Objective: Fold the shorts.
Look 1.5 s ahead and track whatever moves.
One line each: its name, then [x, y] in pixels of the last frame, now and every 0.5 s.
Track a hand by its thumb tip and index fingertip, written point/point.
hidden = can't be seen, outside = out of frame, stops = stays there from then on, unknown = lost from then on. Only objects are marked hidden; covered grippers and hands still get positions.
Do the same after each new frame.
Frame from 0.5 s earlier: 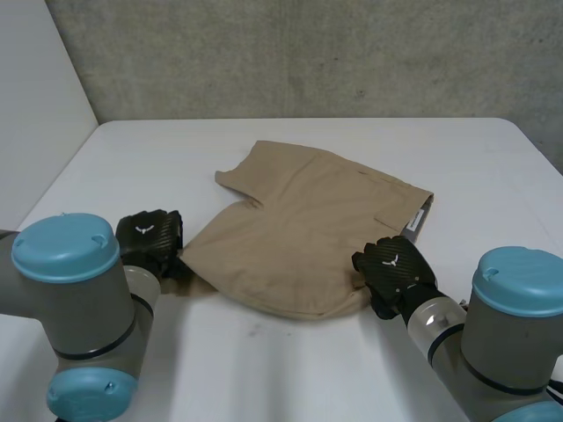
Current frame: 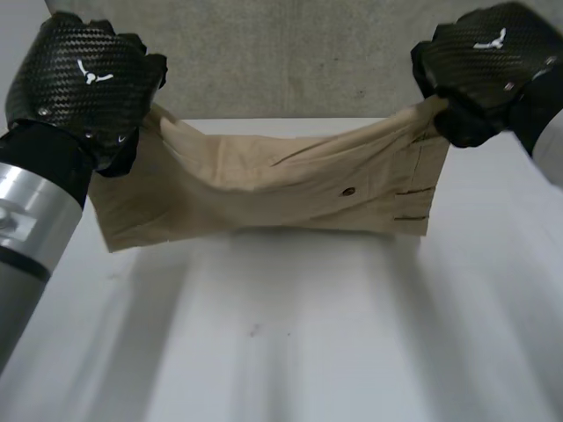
khaki shorts: [267, 180] [294, 250] [309, 246] [310, 251]
left robot hand: [139, 130]/[156, 98] [222, 189]/[229, 175] [259, 171]/[263, 145] [262, 165]/[266, 120]
right robot hand: [442, 113]/[431, 92] [409, 208]/[398, 193] [412, 227]/[399, 196] [423, 231]/[404, 174]

